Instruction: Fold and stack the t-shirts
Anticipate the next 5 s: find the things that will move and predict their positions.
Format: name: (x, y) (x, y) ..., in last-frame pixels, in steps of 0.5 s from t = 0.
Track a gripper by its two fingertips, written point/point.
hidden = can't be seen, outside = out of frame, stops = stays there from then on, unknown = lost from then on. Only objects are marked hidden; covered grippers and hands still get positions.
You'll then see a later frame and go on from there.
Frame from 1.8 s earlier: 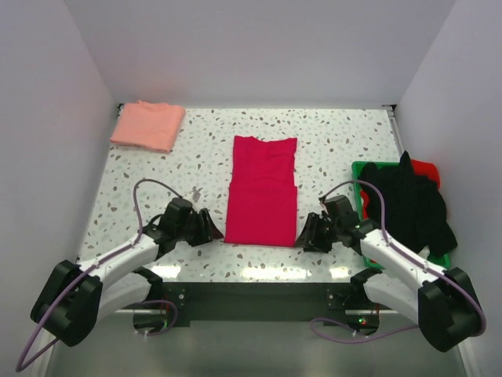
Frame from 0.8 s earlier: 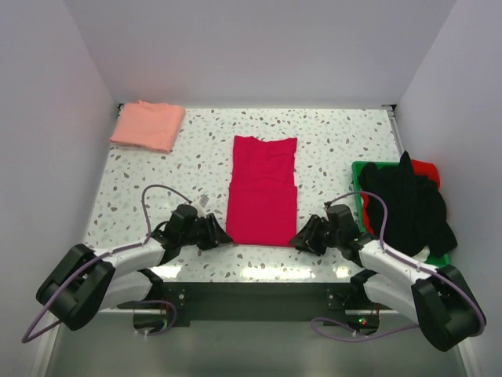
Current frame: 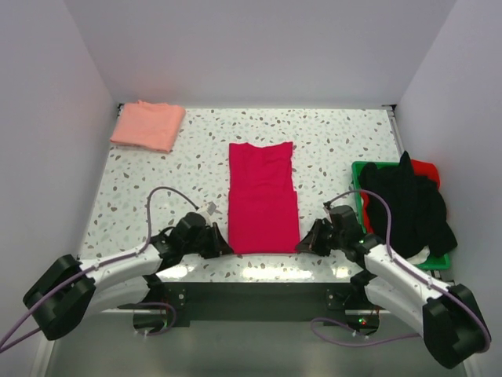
crimson t-shirt: (263, 200) (266, 207) (266, 196) (264, 179) (262, 170) (261, 170) (261, 171) (261, 171) (261, 172) (264, 173) (265, 174)
robot's left gripper: (232, 251)/(232, 251) (237, 256)/(237, 256) (248, 213)/(248, 213) (242, 153)/(243, 153) (225, 147)/(235, 140) (226, 162)/(235, 156) (229, 168)/(238, 163) (230, 169)/(239, 164) (231, 170)/(238, 165) (233, 171)/(241, 166) (232, 171)/(242, 166)
robot's right gripper: (296, 248)/(297, 248) (304, 249)/(304, 249) (303, 217)/(303, 217) (292, 159)/(293, 159) (285, 142)/(299, 149) (280, 160)/(293, 163) (288, 162)/(293, 163) (287, 162)/(292, 163) (290, 163)/(290, 163) (297, 169)/(297, 169) (296, 174)/(301, 175)

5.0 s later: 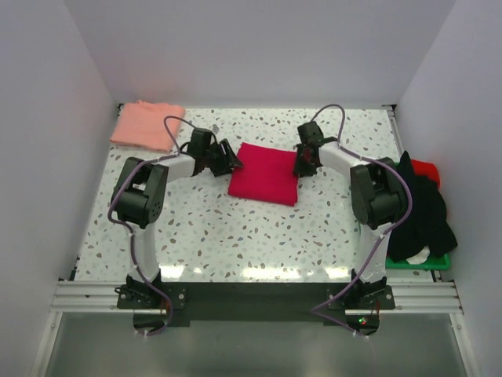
crimson t-shirt: (265, 174) (263, 169) (250, 162) (216, 141) (190, 129) (173, 123) (167, 117) (161, 111) (160, 111) (167, 108) (174, 105)
robot's left gripper: (232, 171)/(242, 166) (232, 170)/(242, 166) (231, 161)/(231, 161) (190, 125)/(190, 125) (161, 104)/(162, 104) (152, 98)/(153, 98) (150, 91)/(151, 91) (142, 84)/(142, 84) (143, 89)/(144, 90) (157, 84)/(157, 84) (157, 85)/(157, 85)
robot's right gripper: (296, 174)/(300, 175) (290, 164)/(292, 164) (286, 165)/(299, 169) (279, 196)/(294, 198) (272, 208)/(287, 208) (271, 214)/(286, 213) (271, 213)/(286, 213) (271, 215)/(285, 214) stops

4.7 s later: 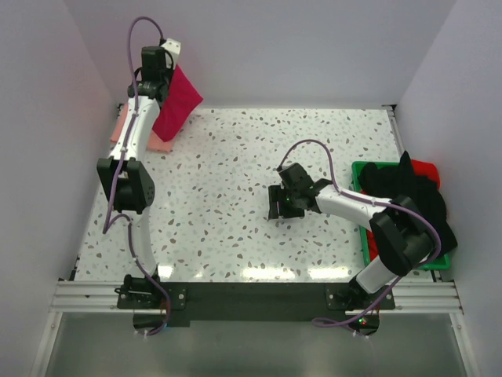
crimson t-shirt: (174, 104) (174, 106) (174, 108) (179, 108) (182, 108) (185, 108) (186, 108) (189, 108) (189, 110) (155, 121) (148, 126)
robot's left gripper: (156, 82)/(157, 82) (157, 87)/(158, 87) (162, 88)/(163, 88) (168, 90)/(169, 90) (172, 90)/(172, 90) (174, 89)/(174, 90) (176, 89)/(176, 89) (178, 90)/(179, 90) (176, 91)/(176, 91) (124, 108)/(138, 109) (125, 107)/(151, 102)

